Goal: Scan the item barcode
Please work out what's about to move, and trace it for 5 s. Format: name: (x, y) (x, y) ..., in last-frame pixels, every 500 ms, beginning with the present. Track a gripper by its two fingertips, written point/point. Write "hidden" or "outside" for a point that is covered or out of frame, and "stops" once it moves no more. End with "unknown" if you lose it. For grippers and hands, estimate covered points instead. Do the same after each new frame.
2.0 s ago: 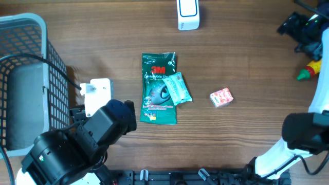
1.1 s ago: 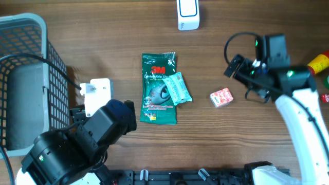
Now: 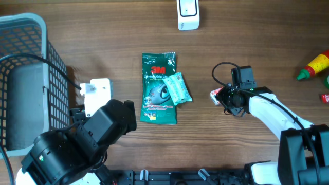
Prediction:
small red and white tissue pack: (221, 96) (200, 84) (185, 77) (186, 84) (186, 82) (190, 55) (195, 30) (198, 11) hidden hidden hidden
robot's right gripper: (219, 98)/(223, 102) (196, 76)/(197, 76) (187, 85)/(187, 85) (187, 88)/(187, 87) (187, 86)/(187, 86) (193, 58)/(194, 58) (202, 31)/(203, 30) (204, 12)/(205, 11) outside outside (283, 18)/(284, 18)

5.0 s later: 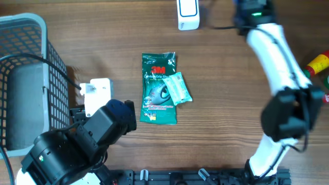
light teal wipes packet: (177, 88) (177, 88) (177, 88) (177, 88) (177, 88) (177, 88) (177, 88) (174, 69) (174, 88) (180, 88) (204, 35)
robot's right gripper: (275, 14)/(276, 14) (328, 74)/outside (304, 75)/(324, 92) (261, 36)/(273, 54) (169, 71)/(190, 81) (175, 92)/(187, 113) (176, 97)/(177, 102) (178, 84)/(178, 84) (180, 98)/(181, 98) (189, 97)/(189, 97) (215, 42)/(215, 42)

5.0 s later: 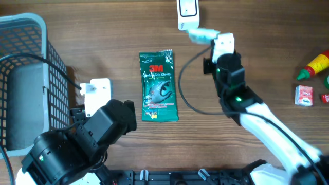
light teal wipes packet: (204, 35) (202, 22) hidden hidden hidden hidden hidden hidden hidden hidden hidden
robot's right gripper: (215, 42)/(215, 42) (213, 26)/(214, 26) (212, 3)/(212, 3) outside outside outside outside outside outside (232, 11)/outside (158, 61)/(177, 62)

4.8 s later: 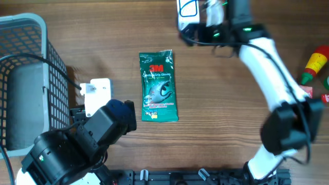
green 3M gloves package: (158, 86) (158, 86) (154, 90) (176, 88) (181, 85) (181, 82) (189, 76) (202, 74) (209, 72) (203, 62) (201, 61)
robot's left gripper: (94, 104)/(129, 103) (94, 104)/(129, 103) (94, 104)/(129, 103) (94, 104)/(129, 103) (94, 104)/(129, 103) (94, 104)/(129, 103) (103, 94)/(138, 91) (140, 67)/(169, 57) (136, 72)/(142, 45) (163, 76)/(168, 50) (171, 67)/(176, 41)
robot's right gripper: (177, 38)/(196, 38) (154, 69)/(176, 69) (164, 81)/(166, 81) (192, 80)/(193, 81) (203, 78)/(203, 78) (202, 76)/(202, 77) (207, 76)/(207, 76) (221, 74)/(221, 74) (235, 75)/(235, 75) (225, 64)/(225, 64) (223, 63)/(223, 63)

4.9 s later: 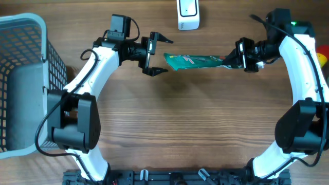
green 3M gloves package: (201, 61) (204, 63) (204, 63) (194, 61) (187, 58) (179, 56) (188, 59) (195, 62) (195, 72) (192, 76) (204, 67)
robot's left gripper: (169, 68)/(174, 42) (180, 63)/(183, 52) (179, 57)/(179, 57) (166, 51)/(166, 51) (162, 49)/(162, 49) (156, 47)/(156, 46) (156, 55)/(156, 38) (147, 69)/(153, 47) (123, 59)/(142, 37) (88, 55)/(107, 28) (84, 58)/(103, 31)
robot's right gripper: (223, 63)/(223, 63) (223, 63)/(223, 63) (222, 43)/(227, 66) (210, 48)/(228, 53) (182, 70)/(198, 57) (184, 65)/(201, 50) (192, 64)/(192, 64) (204, 70)/(204, 70) (200, 92)/(200, 92) (198, 96)/(198, 96) (212, 75)/(212, 75)

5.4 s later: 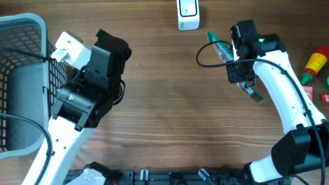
green 3M gloves package: (235, 67) (229, 23) (216, 18) (211, 19) (251, 27) (298, 38) (303, 44) (298, 23) (273, 31) (260, 47) (260, 47)
robot's right gripper: (240, 77)/(240, 76) (238, 29)/(238, 29) (218, 20)/(218, 19) (218, 24)/(218, 23) (229, 24)/(229, 24) (299, 43)/(299, 43) (301, 53)/(313, 51) (315, 24)/outside outside (261, 24)/(282, 35) (240, 38)/(248, 45)

